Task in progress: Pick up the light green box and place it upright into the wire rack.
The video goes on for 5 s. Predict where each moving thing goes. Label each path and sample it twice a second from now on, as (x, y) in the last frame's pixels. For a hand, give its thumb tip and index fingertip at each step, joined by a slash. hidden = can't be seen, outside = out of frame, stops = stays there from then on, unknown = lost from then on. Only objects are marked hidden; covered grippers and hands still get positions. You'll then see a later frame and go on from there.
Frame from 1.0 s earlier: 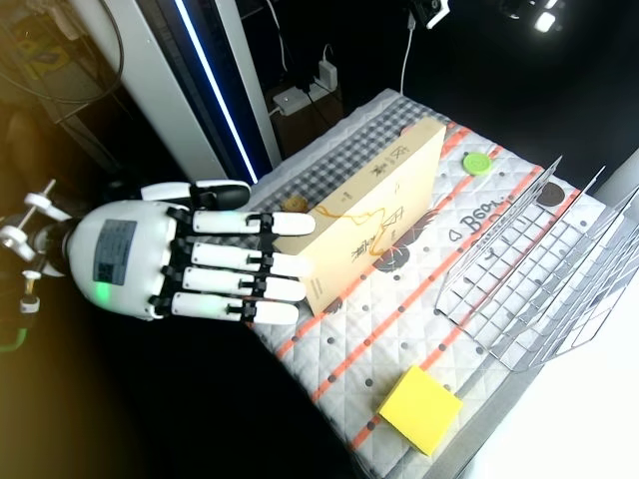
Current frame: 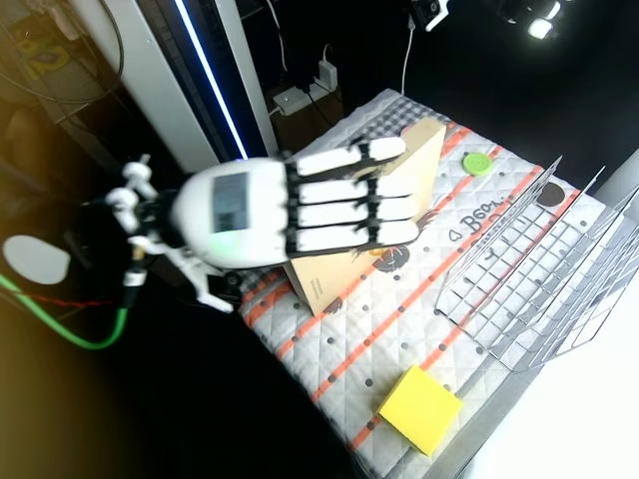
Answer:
long beige cardboard box: (366, 214) (366, 214) (365, 214) (376, 200) (404, 163) (448, 169) (491, 176) (504, 188) (509, 202) (516, 206) (525, 220)
white five-fingered robot hand: (327, 174)/(404, 146) (330, 186)/(398, 177) (333, 199)/(391, 208) (346, 187)/(404, 203) (373, 138)/(445, 143) (421, 151)/(495, 162) (468, 165)/(544, 181) (483, 180)/(555, 197) (489, 196)/(557, 213) (500, 188)/(606, 190) (488, 165)/(615, 150)

